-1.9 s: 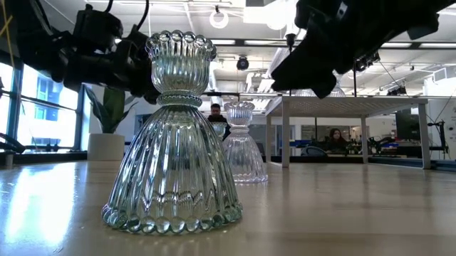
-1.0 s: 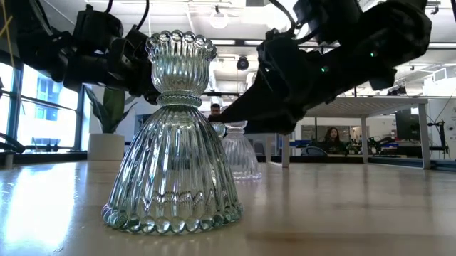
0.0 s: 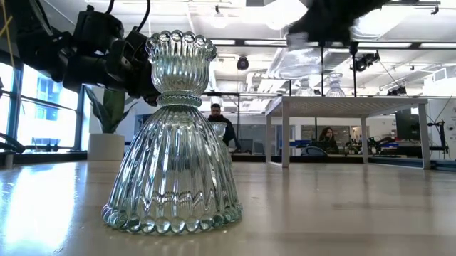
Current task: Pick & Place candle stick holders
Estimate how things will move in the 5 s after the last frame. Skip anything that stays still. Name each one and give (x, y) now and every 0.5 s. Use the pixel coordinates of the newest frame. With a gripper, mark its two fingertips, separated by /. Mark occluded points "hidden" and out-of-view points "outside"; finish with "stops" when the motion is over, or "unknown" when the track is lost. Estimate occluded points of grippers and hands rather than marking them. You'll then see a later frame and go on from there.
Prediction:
clear ribbed glass candle holder: (301, 50) (368, 62) (375, 75) (364, 84) (364, 87) (365, 88) stops
robot's right gripper: (285, 33)/(289, 40) (358, 48)/(367, 49) (364, 65)/(375, 64) (352, 74)/(361, 73) (356, 81)/(365, 82) (355, 85)/(366, 85) (358, 80)/(372, 81) (364, 55)/(377, 57) (366, 40)/(368, 40) (341, 41)/(341, 41) (326, 27)/(326, 27)

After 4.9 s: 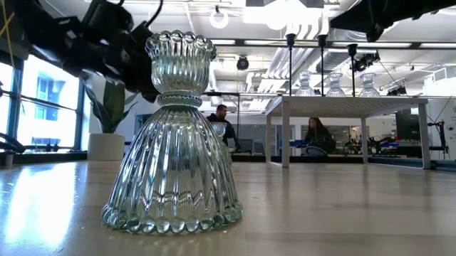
green ribbed glass candle holder: hidden hidden hidden hidden hidden hidden hidden hidden (55, 126) (113, 128) (185, 130)
robot's left gripper: (182, 88)/(182, 88) (157, 78)/(157, 78) (41, 34)/(41, 34) outside outside outside outside outside (32, 102)/outside (158, 107)/(141, 104) (198, 124)/(185, 123)
robot's right gripper: (329, 24)/(329, 24) (309, 27)/(309, 27) (288, 32)/(288, 32) (284, 29)/(284, 29) (284, 32)/(284, 32) (285, 34)/(285, 34) (285, 35)/(285, 35) (285, 35)/(285, 35) (285, 36)/(285, 36) stops

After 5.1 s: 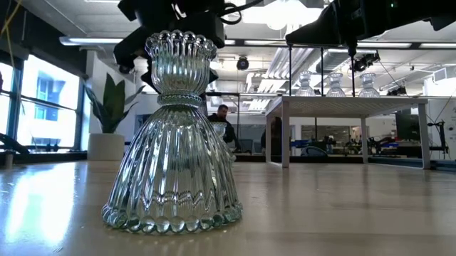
robot's left gripper: (199, 124)/(187, 123) (200, 120)/(187, 117) (203, 119)/(186, 115) (198, 97)/(184, 93) (184, 75)/(183, 75) (187, 76)/(187, 76) (171, 92)/(171, 92) (170, 95)/(170, 95) (169, 98)/(169, 98) stops
robot's right gripper: (286, 39)/(286, 39) (286, 39)/(286, 39) (286, 39)/(286, 39) (286, 39)/(286, 39) (285, 37)/(285, 37) (276, 25)/(276, 25) (238, 53)/(240, 56) (187, 83)/(203, 96) (175, 114)/(193, 120) (175, 112)/(185, 117) (177, 92)/(186, 99)

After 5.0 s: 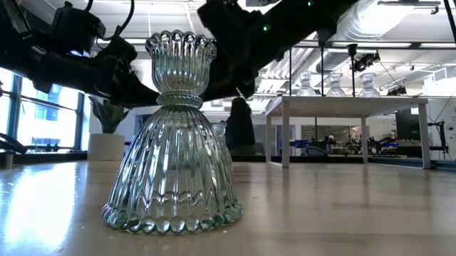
green ribbed glass candle holder: hidden (211, 90) (249, 46) (295, 24) (335, 24) (356, 42) (352, 68) (349, 77) (348, 79) (347, 80) (345, 82)
robot's right gripper: (177, 92)/(186, 99) (196, 57)/(203, 66) (240, 12)/(243, 25) outside/(286, 7) outside/(324, 5) (348, 26)/(355, 31) (337, 58)/(347, 59) (336, 65)/(345, 65) (333, 68)/(343, 68) (333, 68)/(343, 68) (333, 72)/(343, 73)

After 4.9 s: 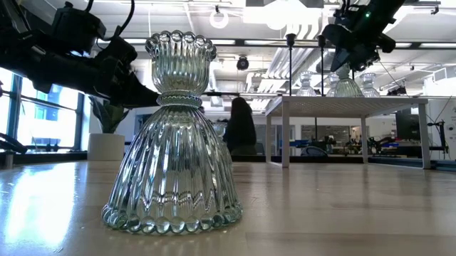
green ribbed glass candle holder: (175, 137) (175, 137) (175, 137) (175, 137) (175, 137) (175, 137) (175, 137) (175, 137) (184, 104) (196, 60) (320, 26)
robot's right gripper: (332, 72)/(342, 72) (332, 73)/(344, 73) (329, 56)/(341, 56) (324, 33)/(324, 34) (296, 23)/(295, 25) (254, 7)/(243, 45) (220, 2)/(199, 60) (184, 29)/(173, 75) (164, 41)/(156, 78) outside/(181, 22) outside/(305, 3)

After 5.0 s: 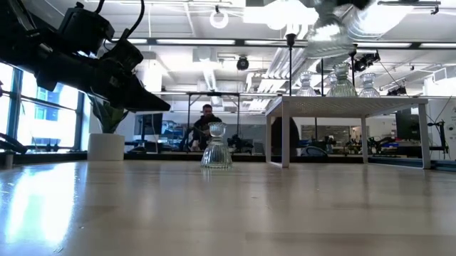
green ribbed glass candle holder: (328, 24) (376, 43) (393, 63) (394, 73) (389, 77) (381, 83) stops
robot's left gripper: (169, 107)/(169, 107) (169, 107)/(169, 107) (170, 103)/(170, 103) (172, 98)/(172, 98) (173, 96)/(173, 96) (173, 96)/(173, 96) (172, 96)/(172, 96) (171, 100)/(171, 100) (170, 99)/(170, 99) (169, 103)/(169, 103) (184, 108)/(186, 104)
robot's right gripper: outside/(313, 8) (374, 33)/(382, 37) (388, 54)/(399, 57) (386, 60)/(398, 61) (378, 63)/(390, 64) (368, 73)/(381, 74) (365, 74)/(377, 76) (364, 70)/(381, 72) (368, 40)/(378, 44) (356, 37)/(356, 38) outside

